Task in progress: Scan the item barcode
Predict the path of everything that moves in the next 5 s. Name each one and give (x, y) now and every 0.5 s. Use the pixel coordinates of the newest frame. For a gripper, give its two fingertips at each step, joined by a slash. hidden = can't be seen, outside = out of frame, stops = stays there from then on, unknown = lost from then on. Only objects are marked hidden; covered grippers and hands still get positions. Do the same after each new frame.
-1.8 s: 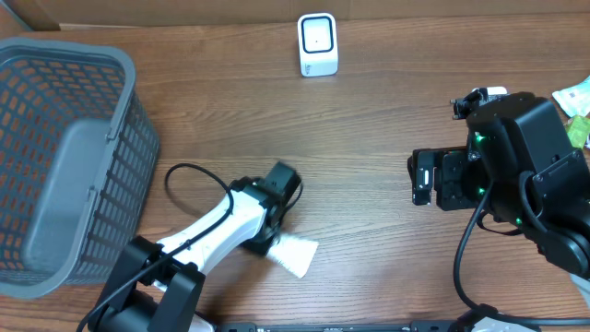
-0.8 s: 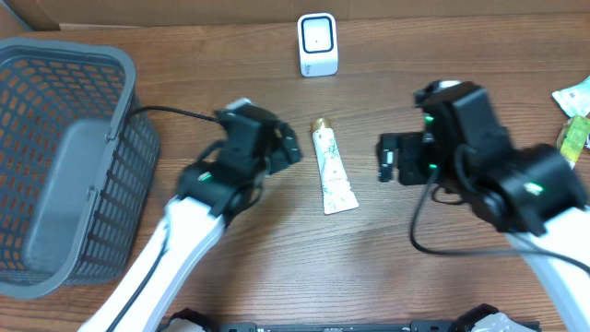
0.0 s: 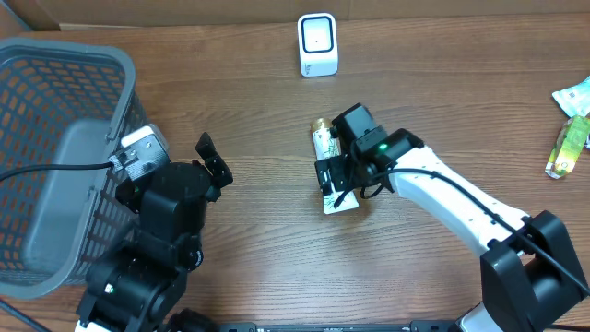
white tube with gold cap: (333, 169) (333, 169) (330, 169) (329, 171) (332, 180) (323, 195) (313, 210) (308, 218) stops
robot's left gripper: (149, 166)/(203, 140) (146, 167)/(199, 139) (138, 172)/(191, 142) (135, 186)/(190, 158) (140, 183)/(194, 157) (155, 180)/(208, 158) (182, 181)/(233, 163) (190, 166)/(240, 147) (167, 173)/(219, 151) (147, 186)/(201, 159) (144, 196)/(198, 170)
robot's right gripper: (320, 186)/(361, 174) (324, 200)/(364, 184) (320, 205)/(353, 190) (328, 199)/(343, 191) (326, 226)/(341, 220) (330, 207)/(346, 206) (306, 181)/(332, 172) (280, 190)/(301, 182) (276, 190)/(293, 184) (262, 190)/(285, 174) (277, 183)/(294, 171)

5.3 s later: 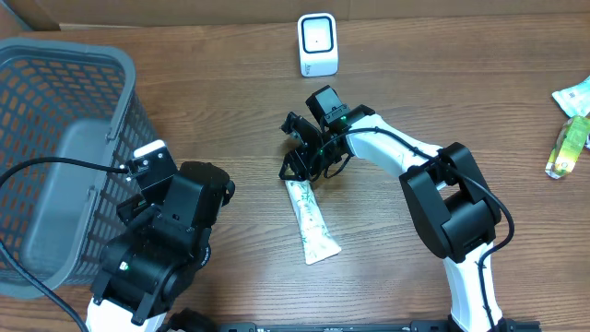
white tube with gold cap: (310, 218) (331, 210) (376, 183) (374, 176) (372, 184) (369, 192) (368, 197) (369, 199) (365, 203) (329, 209) (286, 193)
robot's left gripper: (144, 196)/(198, 172) (142, 200)/(196, 176) (141, 197)/(196, 172) (142, 195)/(196, 170) (142, 195)/(196, 170) (144, 194)/(198, 169) (147, 187)/(199, 159) (144, 186)/(197, 158) (136, 190)/(189, 161) (126, 194)/(180, 163) (124, 200)/(178, 169)
robot's right gripper: (282, 181)/(294, 173) (294, 181)/(307, 174) (355, 145)/(369, 134) (371, 131)/(386, 126) (338, 145)/(351, 138) (294, 176)/(323, 158) (324, 183)/(359, 169) (376, 156)/(406, 157) (370, 165)/(388, 165) (308, 162)/(324, 159) (299, 170)/(300, 159)

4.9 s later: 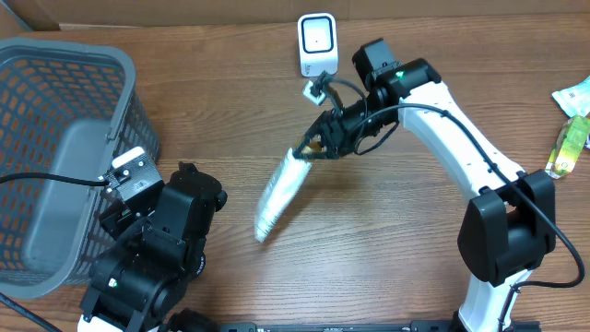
white tube with gold cap: (283, 191) (296, 200) (292, 179) (301, 172) (301, 172) (301, 172) (301, 174) (310, 180) (329, 184) stops
robot's left gripper: (124, 200)/(178, 170) (125, 200)/(179, 169) (126, 200)/(180, 170) (126, 200)/(180, 170) (125, 201)/(178, 168) (113, 212)/(165, 176) (112, 212)/(165, 176) (108, 213)/(161, 176) (108, 213)/(161, 176) (110, 208)/(162, 171) (108, 208)/(160, 171)
robot's right gripper: (297, 160)/(299, 151) (299, 176)/(296, 161) (321, 179)/(325, 161) (336, 184)/(358, 155) (304, 175)/(326, 137) (289, 193)/(314, 158) (260, 149)/(261, 148) (279, 193)/(279, 193) (314, 222)/(314, 222) (308, 149)/(353, 146) (324, 169)/(358, 183)

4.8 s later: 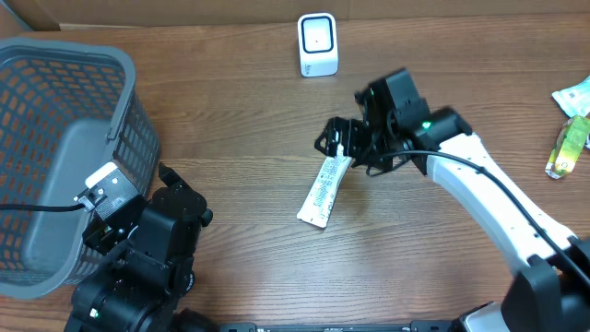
white tube with gold cap: (329, 184) (325, 182) (321, 180) (318, 178) (316, 176) (316, 176) (325, 154) (348, 95) (371, 35) (357, 26) (353, 27)
robot's left gripper: (108, 208)/(160, 171) (108, 208)/(160, 170) (108, 210)/(160, 172) (143, 208)/(194, 178) (151, 210)/(201, 181) stops
robot's right gripper: (317, 152)/(355, 161) (324, 174)/(355, 191) (314, 170)/(337, 189) (320, 177)/(323, 179) (318, 184)/(320, 185) (316, 179)/(317, 179) (338, 148)/(340, 148) (372, 92)/(375, 91) (370, 39)/(372, 38) (354, 23)/(355, 21) (348, 33)/(348, 32)

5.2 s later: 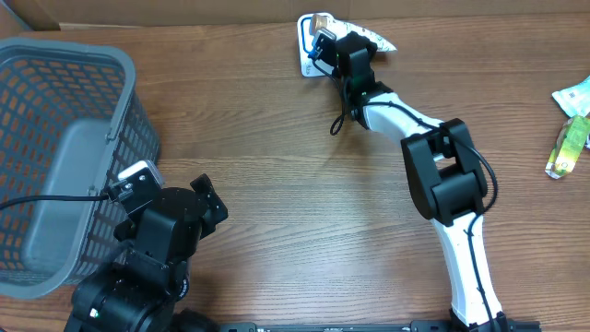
white tube with gold cap: (353, 34) (446, 61) (573, 127) (569, 129) stops
green and yellow packet: (568, 147) (570, 149) (576, 159) stops
robot's left gripper: (152, 210)/(203, 181) (152, 210)/(203, 181) (152, 210)/(203, 181) (148, 202)/(198, 172) outside/(26, 45) outside/(85, 104) (58, 133)/(150, 139) (22, 249)/(122, 219) (53, 242)/(152, 229) (72, 258)/(171, 254) (78, 261)/(176, 265)
robot's right gripper: (351, 39)/(351, 37) (466, 51)/(468, 50) (583, 104)/outside outside outside outside (565, 82)/outside outside outside (556, 253)/outside (570, 289)/outside

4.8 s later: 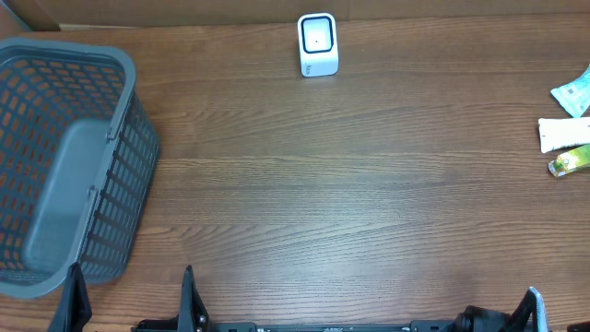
robot's left gripper: (75, 262)/(174, 263) (82, 261)/(180, 267) (83, 259)/(181, 266) (87, 254)/(182, 262) (105, 238)/(186, 243) (126, 210)/(188, 208) (164, 187)/(212, 188) (153, 205)/(193, 188) stops
robot's right gripper: (559, 291)/outside (507, 181)/(580, 170) (484, 167)/(536, 170) (467, 180)/(509, 189) (463, 185)/(500, 198) (463, 185)/(501, 198) (463, 185)/(501, 198) (463, 185)/(501, 198) (463, 185)/(501, 198) (463, 185)/(501, 198) (474, 180)/(515, 190)

